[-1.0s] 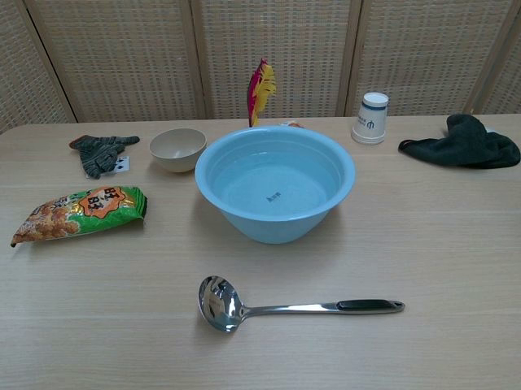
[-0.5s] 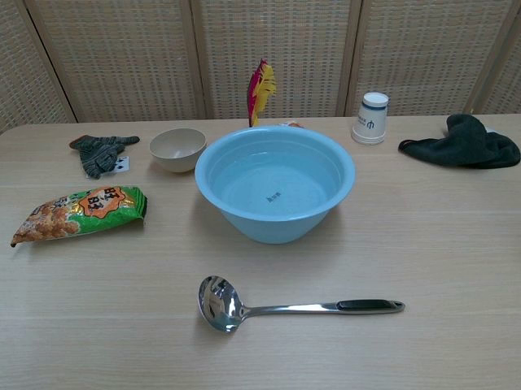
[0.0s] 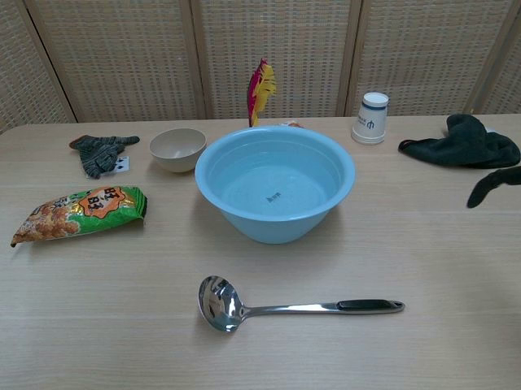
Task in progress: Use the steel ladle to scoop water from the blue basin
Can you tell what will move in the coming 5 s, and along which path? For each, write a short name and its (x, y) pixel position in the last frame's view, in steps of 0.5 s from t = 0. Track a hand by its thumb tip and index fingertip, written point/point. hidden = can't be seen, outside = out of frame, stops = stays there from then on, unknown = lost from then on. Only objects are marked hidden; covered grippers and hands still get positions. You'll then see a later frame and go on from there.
steel ladle with black handle: (293, 307) (293, 307) (293, 307) (293, 307) (293, 307) (292, 306) (291, 317) (306, 318) (341, 279) (354, 237) (338, 168)
robot hand: (519, 244)/(470, 206) (394, 301)/(363, 267) (366, 303)/(349, 281) (360, 314)/(344, 293) (355, 315)/(343, 300) (351, 313)/(343, 301) (352, 310)/(344, 300) (372, 301)/(363, 293) (408, 270)/(398, 260) (425, 231)/(416, 220) (404, 160)/(396, 150)

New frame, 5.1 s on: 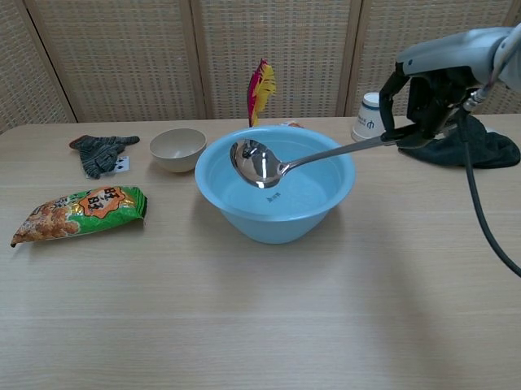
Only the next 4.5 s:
steel ladle with black handle: (334, 153) (317, 146) (296, 163) (304, 165) (312, 173) (317, 180) (330, 172) (336, 156) (342, 141) (343, 128)
robot hand: (398, 144)/(391, 134) (364, 139)/(359, 131) (345, 143)/(338, 136) (350, 141)/(343, 134) (361, 152)/(353, 145) (365, 161)/(357, 153) (374, 157)/(364, 148) (380, 139)/(369, 133) (383, 122)/(372, 119) (384, 109)/(373, 105)

